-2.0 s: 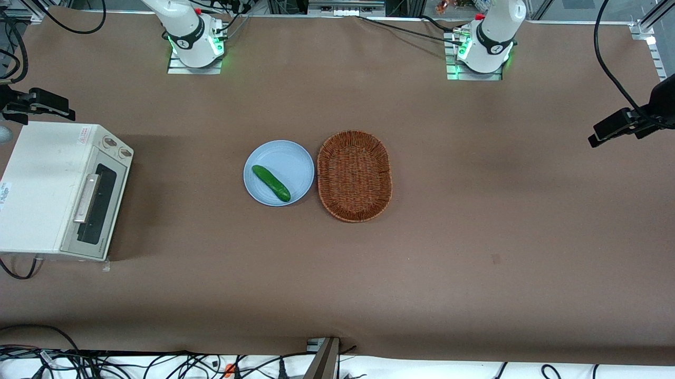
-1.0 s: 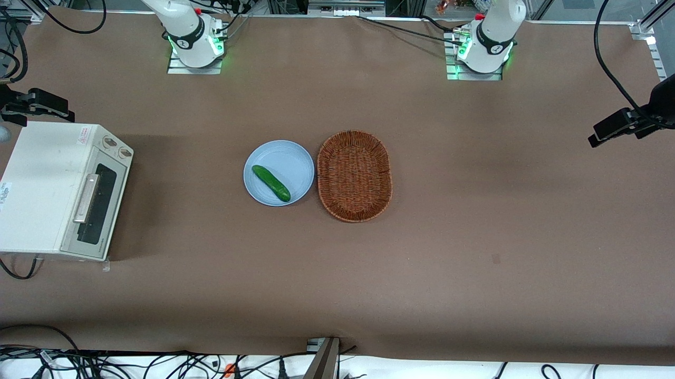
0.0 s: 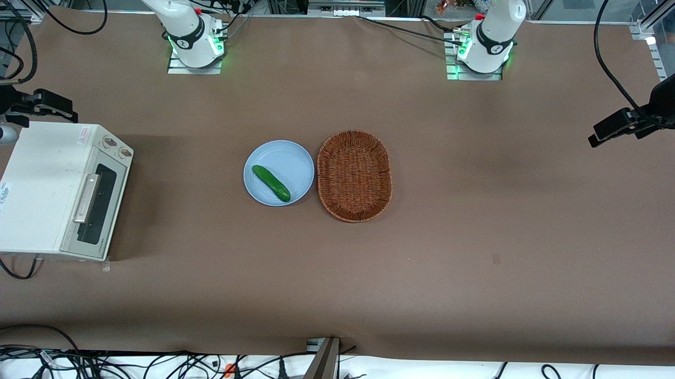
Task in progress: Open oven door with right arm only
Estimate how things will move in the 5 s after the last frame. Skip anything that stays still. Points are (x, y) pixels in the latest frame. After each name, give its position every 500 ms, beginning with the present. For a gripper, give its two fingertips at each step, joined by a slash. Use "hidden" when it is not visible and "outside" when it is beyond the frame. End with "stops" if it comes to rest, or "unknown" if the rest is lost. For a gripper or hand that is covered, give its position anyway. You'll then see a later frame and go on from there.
gripper: (30, 124)/(75, 119) (30, 124)/(75, 119) (31, 124)/(75, 119) (69, 142)/(107, 136) (102, 170)/(124, 168) (103, 177)/(103, 177) (92, 183)/(93, 183) (85, 185)/(85, 185) (86, 187)/(86, 187) (93, 188)/(93, 188) (104, 189)/(105, 189)

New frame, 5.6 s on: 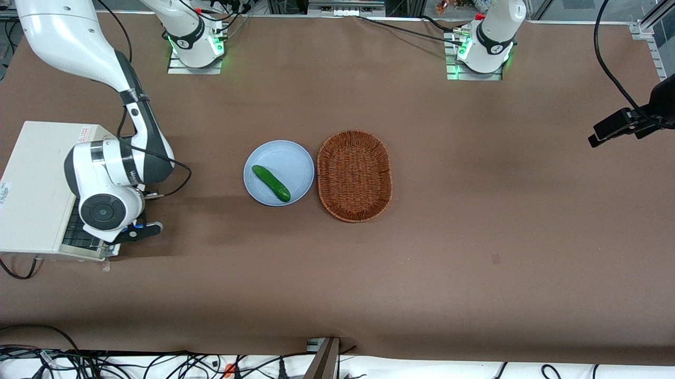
toaster oven door: (114, 206) (134, 210) (140, 213) stops
gripper: (136, 197)/(136, 197) (162, 205)/(162, 205) (170, 208)/(170, 208) (172, 209)/(172, 209) (172, 208)/(173, 208) (179, 202)/(180, 202) (155, 206)/(168, 205) (103, 197)/(139, 192) (52, 143)/(94, 139) (32, 108)/(77, 105) (34, 95)/(79, 93)

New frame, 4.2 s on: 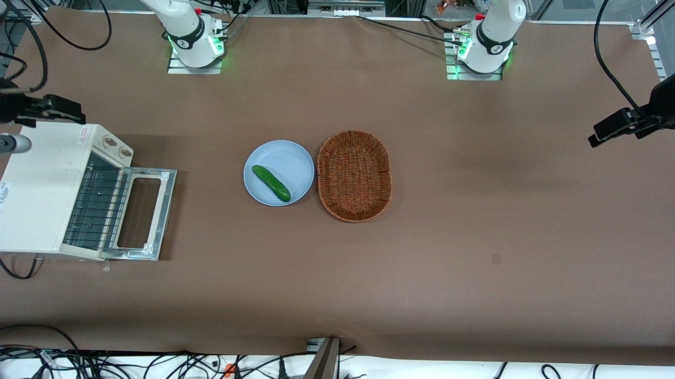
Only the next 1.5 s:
gripper: (38, 124)/(83, 121) (33, 103)/(78, 101) (34, 97)/(78, 95) (33, 104)/(78, 102)

